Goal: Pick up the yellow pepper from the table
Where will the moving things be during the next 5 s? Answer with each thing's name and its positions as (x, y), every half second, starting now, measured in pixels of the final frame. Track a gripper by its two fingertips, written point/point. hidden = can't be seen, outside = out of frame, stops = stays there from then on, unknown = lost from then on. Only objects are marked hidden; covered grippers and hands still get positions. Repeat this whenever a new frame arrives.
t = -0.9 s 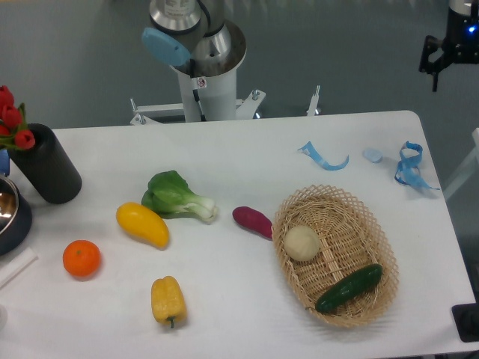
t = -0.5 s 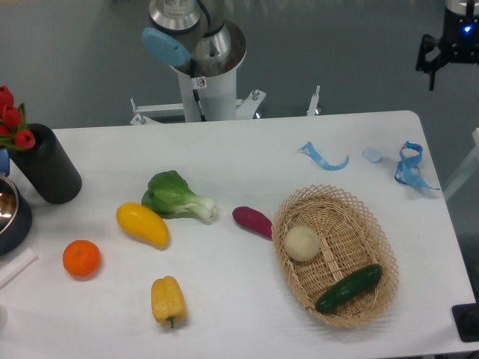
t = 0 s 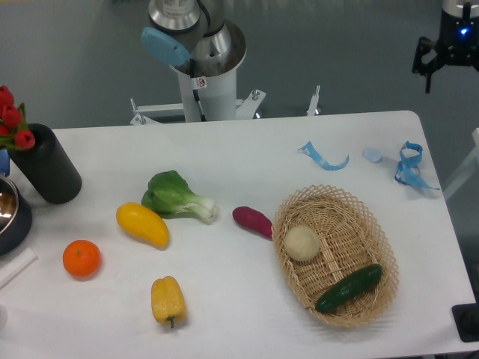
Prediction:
gripper: outside/(432, 90) (470, 102)/(419, 100) (433, 131)/(383, 132) (365, 181)/(317, 184) (303, 227)/(256, 232) (258, 260)/(212, 262) (227, 283)/(181, 284) (201, 293)/(157, 293) (198, 299)/(154, 300) (195, 300)/(152, 301) (190, 300)/(147, 300)

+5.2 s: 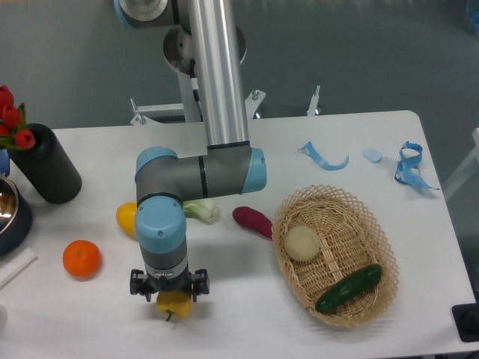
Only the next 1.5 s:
yellow bell pepper: (175, 296) (176, 298) (201, 292) (290, 260)
gripper: (192, 298)/(149, 299) (188, 300)/(168, 300) (199, 297)/(186, 297) (296, 270)/(283, 270)

